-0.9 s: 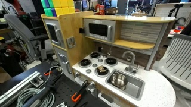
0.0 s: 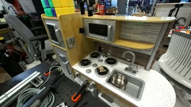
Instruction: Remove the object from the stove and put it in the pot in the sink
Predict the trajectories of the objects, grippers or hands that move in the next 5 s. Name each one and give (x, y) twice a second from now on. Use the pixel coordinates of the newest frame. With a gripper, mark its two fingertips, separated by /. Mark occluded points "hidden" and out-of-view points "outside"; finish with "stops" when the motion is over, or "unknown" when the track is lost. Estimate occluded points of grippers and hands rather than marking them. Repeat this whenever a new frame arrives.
small tan spotted toy: (102, 69) (102, 69) (102, 69) (102, 69) (102, 69) (102, 69) (102, 69) (102, 69) (108, 70) (119, 76) (122, 81)
gripper: (91, 16)/(84, 14) (102, 43)/(96, 41) (105, 46)/(99, 44) (104, 55)/(99, 51) (106, 65)/(101, 60) (103, 68)/(99, 62) (104, 71)/(100, 65) (104, 72)/(101, 67) (105, 70)/(104, 68) (123, 78)/(123, 76) (125, 79)/(124, 74)

